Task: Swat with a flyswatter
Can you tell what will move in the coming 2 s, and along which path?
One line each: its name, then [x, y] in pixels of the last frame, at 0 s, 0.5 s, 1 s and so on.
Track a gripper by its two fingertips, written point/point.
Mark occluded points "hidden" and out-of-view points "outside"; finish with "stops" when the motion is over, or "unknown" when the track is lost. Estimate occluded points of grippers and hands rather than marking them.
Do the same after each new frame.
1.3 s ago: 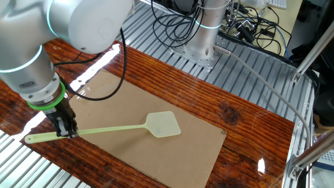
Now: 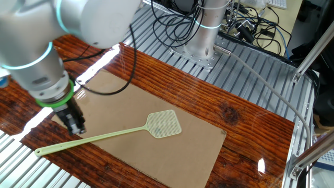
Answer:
gripper: [83, 130]/[83, 130] [100, 126]/[100, 126] [111, 122]/[111, 122] [114, 121]/[114, 121] [115, 120]/[115, 120]

